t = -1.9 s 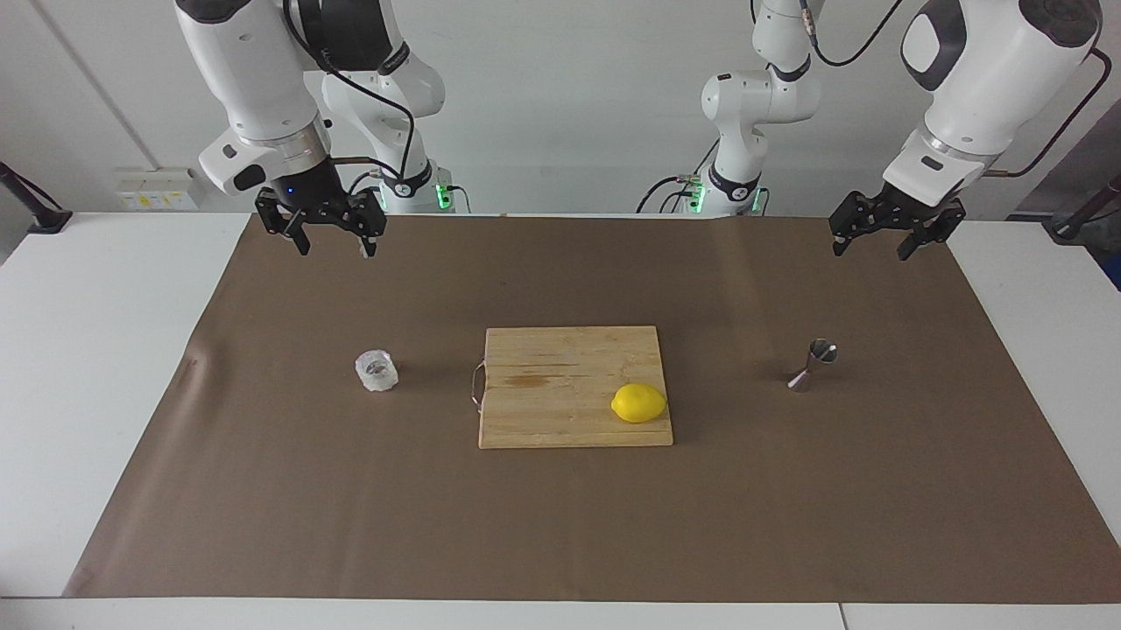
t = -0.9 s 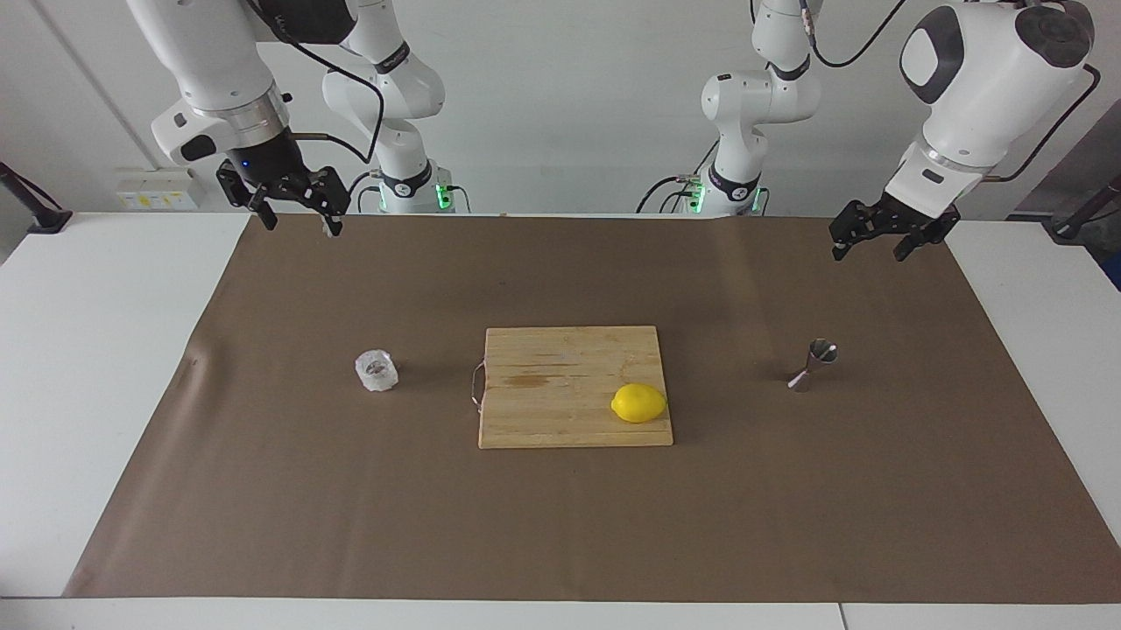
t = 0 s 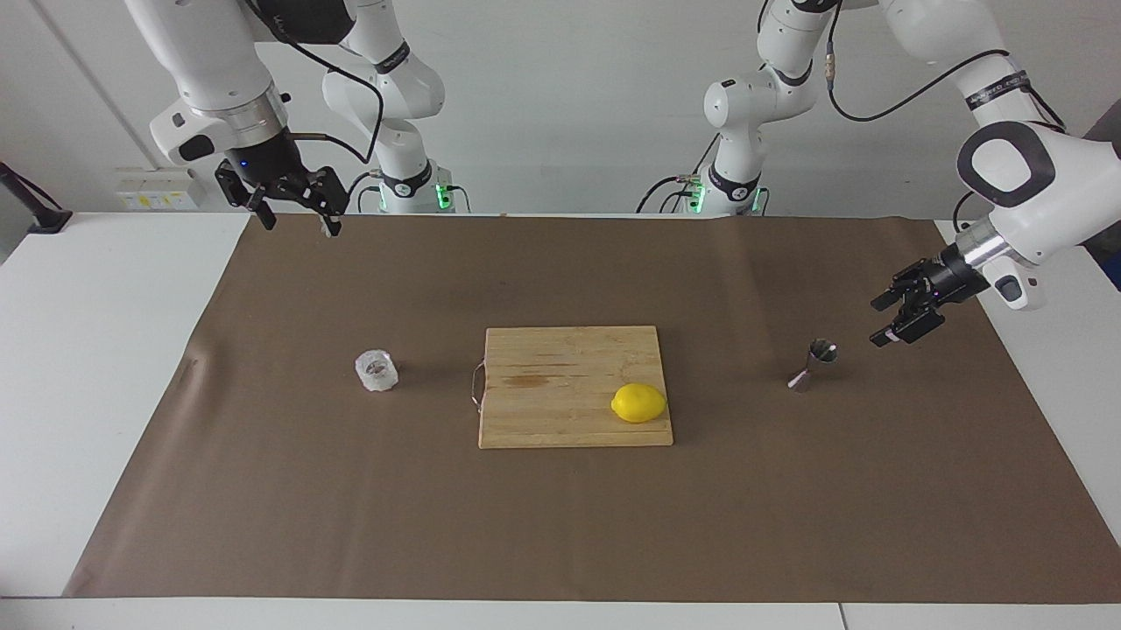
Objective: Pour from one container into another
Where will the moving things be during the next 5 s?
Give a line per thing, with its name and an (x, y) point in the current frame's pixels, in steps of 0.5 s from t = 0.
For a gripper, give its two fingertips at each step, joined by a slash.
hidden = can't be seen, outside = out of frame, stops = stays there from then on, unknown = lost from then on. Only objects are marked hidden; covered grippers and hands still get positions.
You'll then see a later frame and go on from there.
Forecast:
metal jigger: (813, 364) (813, 364) (813, 364) (813, 364) (813, 364) (813, 364) (813, 364) (813, 364) (811, 364) (807, 366) (748, 361)
robot's left gripper: (878, 341)/(879, 308) (871, 351)/(835, 314) (869, 354)/(822, 324) (853, 361)/(805, 334) (852, 363)/(805, 336) (847, 365)/(812, 346) (847, 366)/(812, 349) (842, 367)/(808, 351) (838, 367)/(810, 354) (837, 368)/(810, 354) (788, 366)/(761, 348)

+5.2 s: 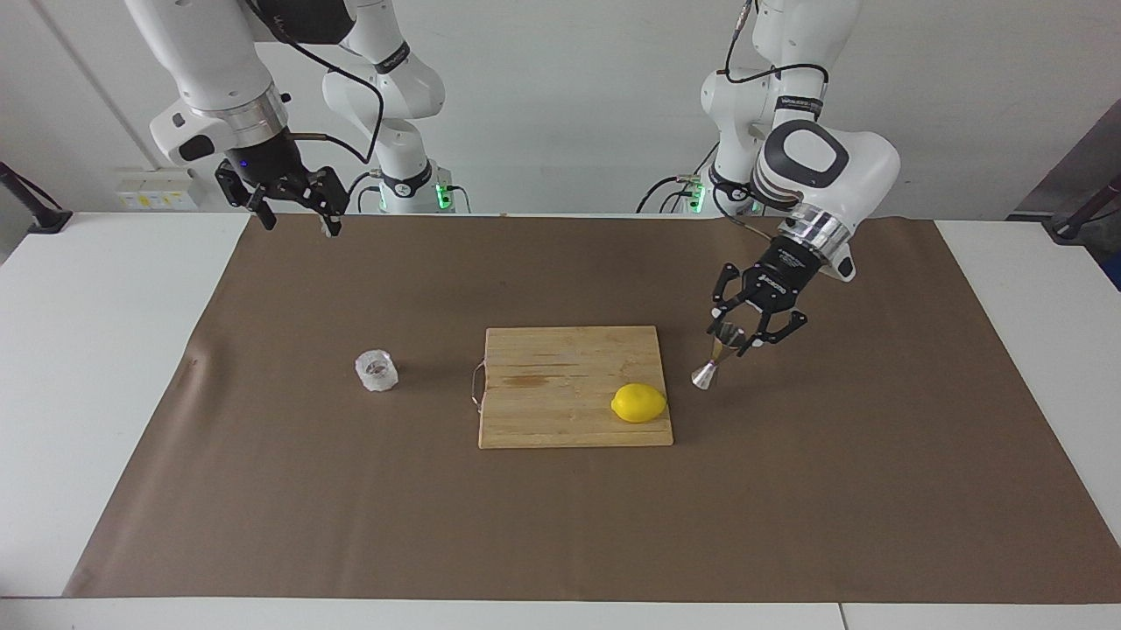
metal jigger: (716, 357) (617, 335) (572, 347) (556, 355) stops
robot's left gripper: (748, 358)/(721, 339) (631, 330)/(609, 310) (587, 346)/(565, 325) (556, 361)/(536, 341) (553, 363)/(534, 344) (556, 370)/(536, 348) (565, 359)/(533, 322) (605, 358)/(584, 315) (640, 364)/(629, 326) (743, 382)/(718, 340) (767, 359)/(770, 323)
robot's right gripper: (274, 225)/(334, 230) (274, 225)/(334, 230) (274, 225)/(334, 230) (274, 225)/(334, 230) (274, 225)/(334, 230) (270, 225)/(331, 230) (270, 225)/(331, 230) (272, 224)/(333, 230) (281, 219)/(342, 224) (290, 219)/(351, 222) (293, 222)/(356, 219)

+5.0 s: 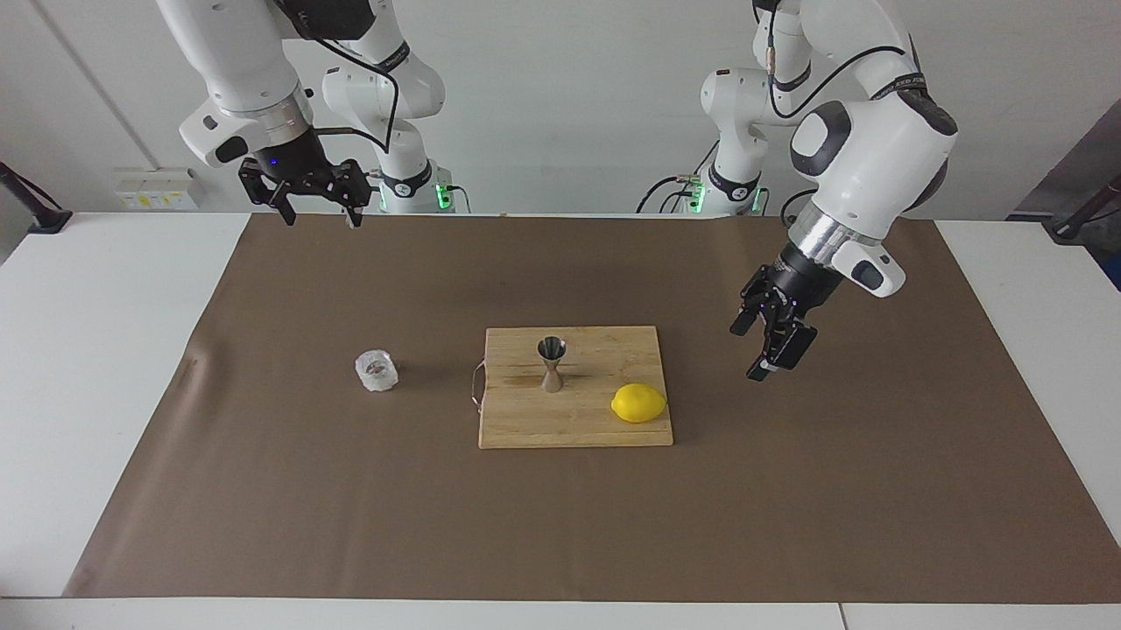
robot's left gripper: (764, 362)/(764, 325) (797, 340)/(826, 317) (806, 318)/(858, 311) (795, 298)/(854, 302) (823, 279)/(882, 276) (834, 248)/(894, 245) (838, 249)/(897, 246) (831, 241)/(890, 238) stops
robot's right gripper: (293, 222)/(356, 219) (293, 225)/(356, 217) (294, 228)/(357, 213) (310, 251)/(360, 220) (325, 282)/(360, 245) (340, 321)/(360, 278) (348, 363)/(362, 321) (359, 379)/(370, 338) (369, 384)/(380, 344) (373, 390)/(384, 351) (381, 389)/(391, 357)

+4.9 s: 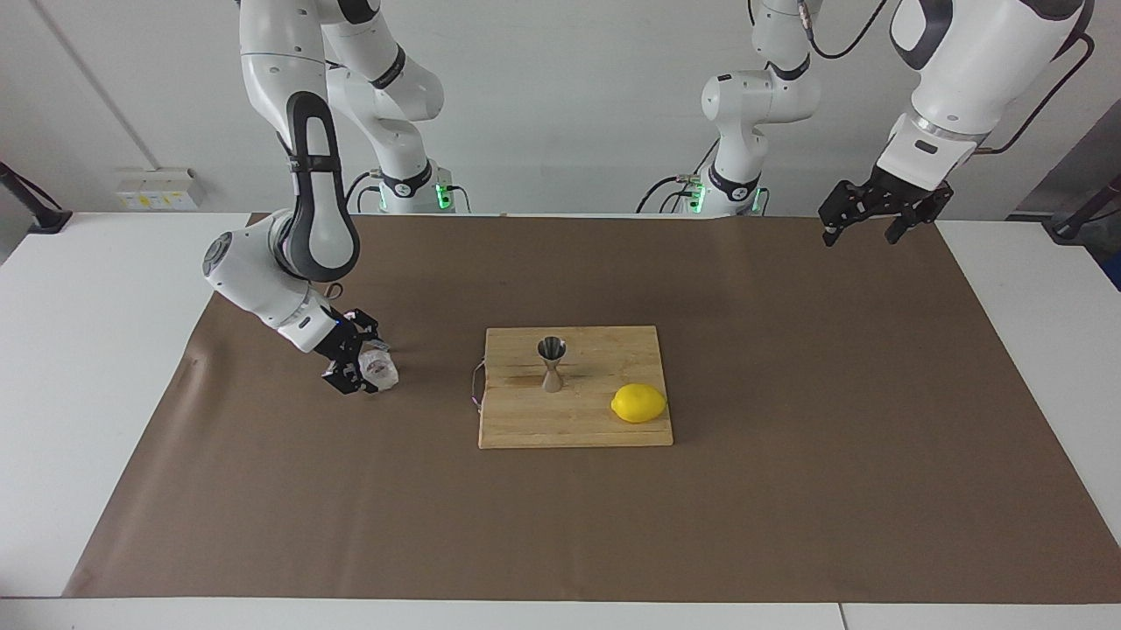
small clear cup: (377, 369) (381, 364) (379, 364) (422, 355) (487, 347) (503, 343) (513, 350) stops
robot's right gripper: (376, 390)/(387, 353) (386, 385)/(393, 364) (390, 384)/(399, 362) (433, 375)/(444, 353) (476, 370)/(488, 349) (496, 369)/(504, 348) (507, 372)/(510, 352) (520, 370)/(518, 351) stops

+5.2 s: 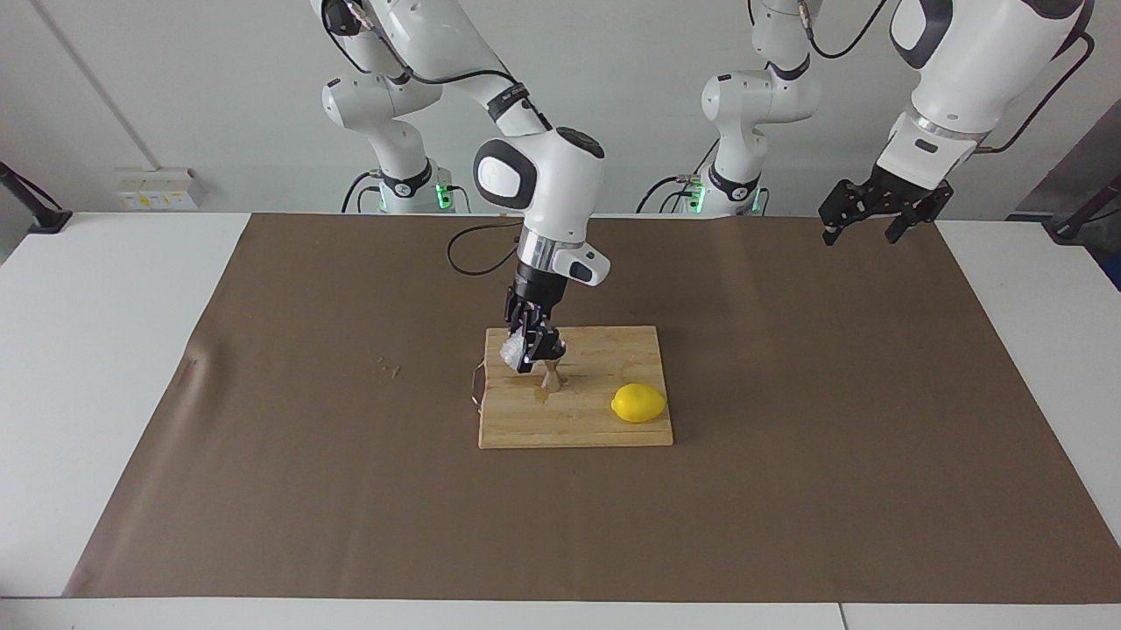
small clear cup: (522, 350) (527, 350) (530, 350) (521, 352) (505, 350) (474, 346) (433, 345) (400, 345) (383, 347) stops
robot's right gripper: (523, 372)/(513, 355) (527, 369)/(519, 352) (533, 367)/(527, 349) (521, 370)/(519, 351) (505, 375)/(504, 354) (473, 368)/(475, 345) (439, 365)/(441, 342) (403, 365)/(405, 343) (381, 369)/(383, 347) (383, 372)/(385, 351) (388, 376)/(391, 355)

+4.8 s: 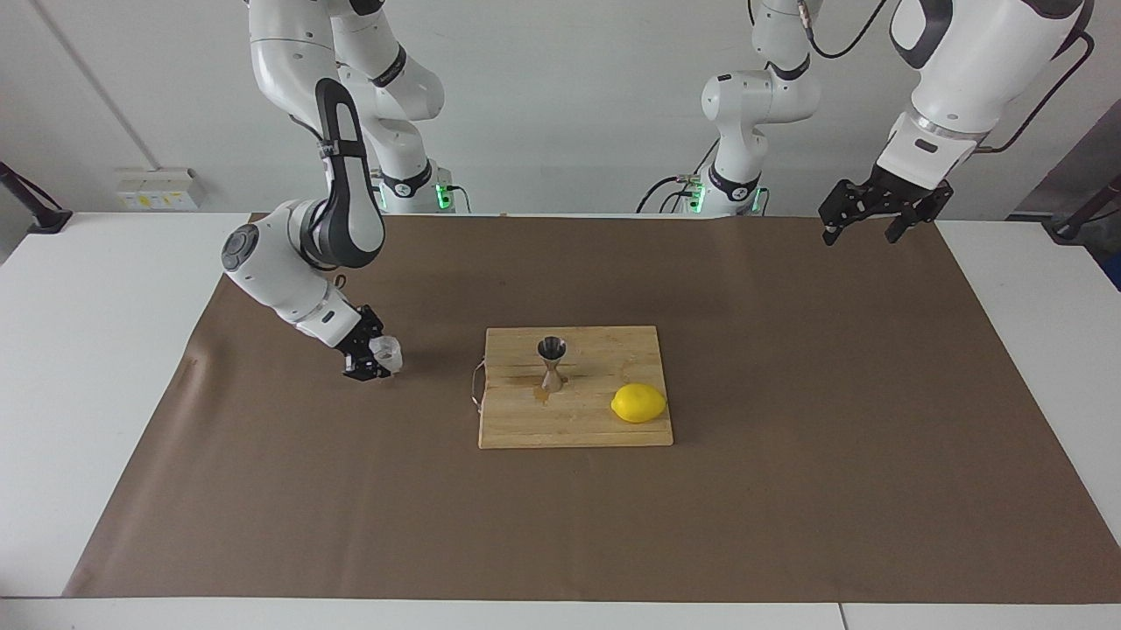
robot's right gripper: (386, 375)/(389, 354) (388, 379)/(391, 349) (378, 369)/(387, 329) (355, 330)/(381, 287) (339, 310)/(389, 272) (331, 281)/(393, 261) (332, 247)/(396, 246) (330, 245)/(392, 245) (323, 247)/(385, 248) stops

